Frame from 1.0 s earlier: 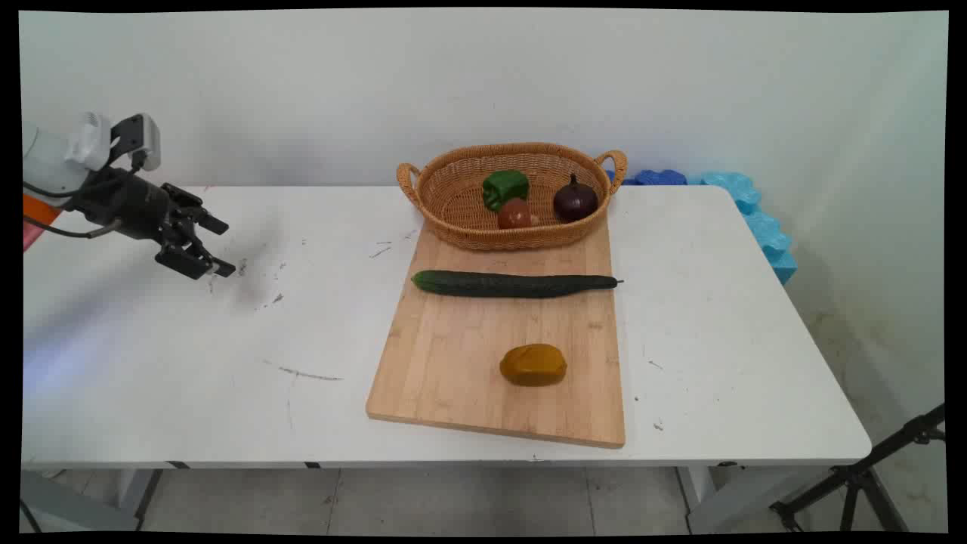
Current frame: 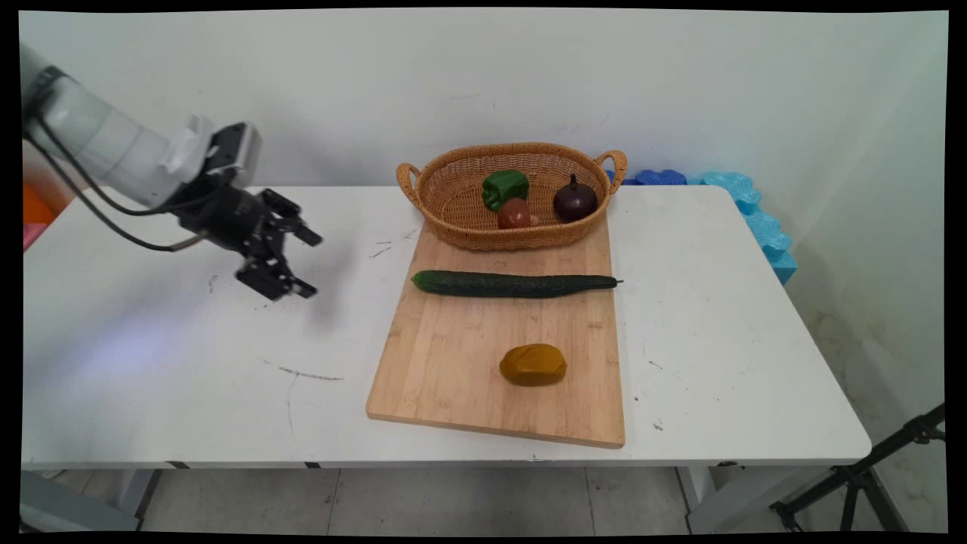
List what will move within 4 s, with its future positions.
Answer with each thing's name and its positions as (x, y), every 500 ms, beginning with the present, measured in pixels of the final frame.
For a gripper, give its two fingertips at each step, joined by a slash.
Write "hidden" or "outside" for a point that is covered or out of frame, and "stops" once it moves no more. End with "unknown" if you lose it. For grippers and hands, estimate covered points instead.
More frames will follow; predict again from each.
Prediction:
yellow-brown potato: (533, 364) (533, 364) (533, 364) (533, 364) (535, 364) (539, 345) (541, 305) (539, 232) (532, 177)
black robot gripper: (319, 240)/(313, 292) (401, 266)/(393, 320) (471, 298)/(468, 354) (515, 323)/(514, 376) (535, 346)/(536, 376) (538, 327)/(542, 356) (539, 287)/(544, 316) (536, 216)/(543, 243) (524, 162)/(536, 186)

